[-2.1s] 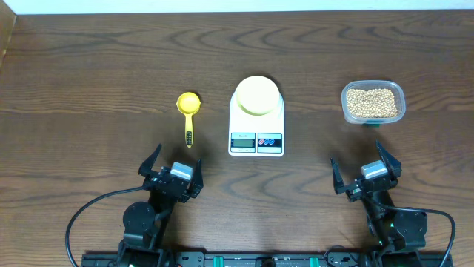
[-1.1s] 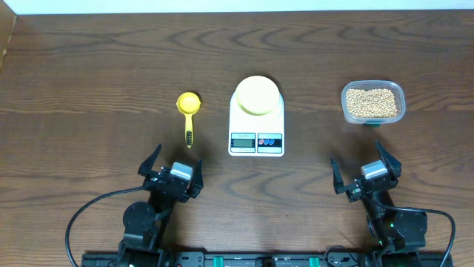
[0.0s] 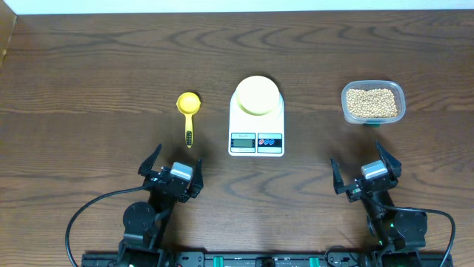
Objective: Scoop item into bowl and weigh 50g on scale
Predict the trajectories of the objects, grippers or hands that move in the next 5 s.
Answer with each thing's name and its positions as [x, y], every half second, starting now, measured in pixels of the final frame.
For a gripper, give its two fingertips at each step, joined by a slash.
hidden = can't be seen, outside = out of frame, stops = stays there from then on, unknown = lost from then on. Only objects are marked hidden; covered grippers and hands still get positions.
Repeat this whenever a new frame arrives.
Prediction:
robot's left gripper: [162, 146]/[199, 160] [162, 146]/[199, 160] [162, 146]/[198, 160] [160, 143]/[198, 154] [154, 120]/[194, 126] [168, 108]/[205, 108] [188, 111]/[203, 111] [190, 117]/[204, 117] [181, 119]/[198, 118] stops

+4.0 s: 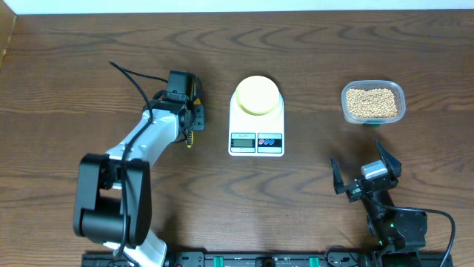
robot's left gripper: [181, 119]/[198, 118] [182, 121]/[198, 120] [182, 121]/[198, 120] [181, 121]/[198, 120] [180, 121]/[199, 120] [175, 121]/[203, 120] [178, 119]/[201, 120] [182, 118]/[193, 118] [182, 118]/[193, 118] [183, 118]/[191, 118] [185, 117]/[188, 117]

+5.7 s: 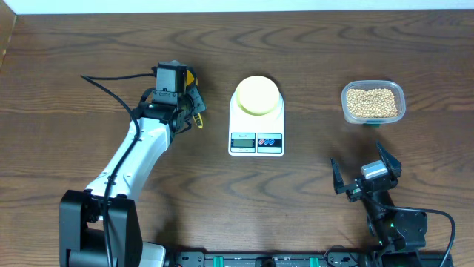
yellow measuring scoop: [190, 93] [191, 93] [190, 96] [190, 98] [190, 99] [191, 98] [196, 97] [201, 96] [204, 98] [205, 100] [207, 102]
robot's left gripper: [191, 98]/[193, 97] [193, 98]/[196, 97] [193, 103]/[195, 101] [193, 105]/[195, 103] [193, 105]/[195, 103] [193, 105]/[196, 103] [200, 100]/[201, 98] [208, 101]/[209, 99] [216, 102]/[217, 100] [222, 104]/[223, 102] [215, 105]/[215, 103]
robot's right gripper: [333, 158]/[373, 143] [333, 158]/[373, 143] [333, 158]/[373, 143] [332, 158]/[372, 143] [333, 152]/[376, 135] [324, 109]/[364, 81] [302, 86]/[330, 58] [278, 76]/[300, 54] [235, 87]/[259, 76] [231, 94]/[243, 91] [224, 106]/[237, 103]

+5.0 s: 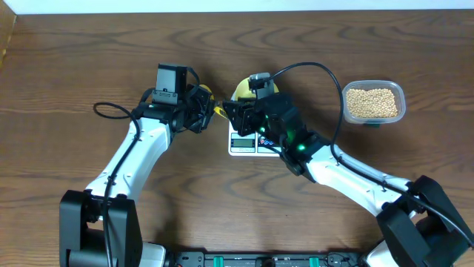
yellow measuring scoop: [207, 102] [206, 103] [205, 105] [205, 105] [206, 104] [208, 102] [224, 90] [281, 74] [360, 94] [386, 103] [378, 104]
robot's left gripper: [215, 105]/[215, 103] [211, 105]/[211, 103] [210, 106]/[211, 103] [210, 106]/[211, 103] [210, 105]/[211, 103] [208, 113]/[213, 95] stops
robot's right gripper: [224, 106]/[237, 103] [214, 105]/[229, 103] [210, 112]/[228, 109] [216, 112]/[224, 111] [216, 112]/[217, 112] [218, 111]/[218, 111] [232, 95]/[232, 95] [291, 77]/[291, 77] [373, 95]/[373, 95] [386, 103]/[386, 103] [378, 106]/[378, 106]

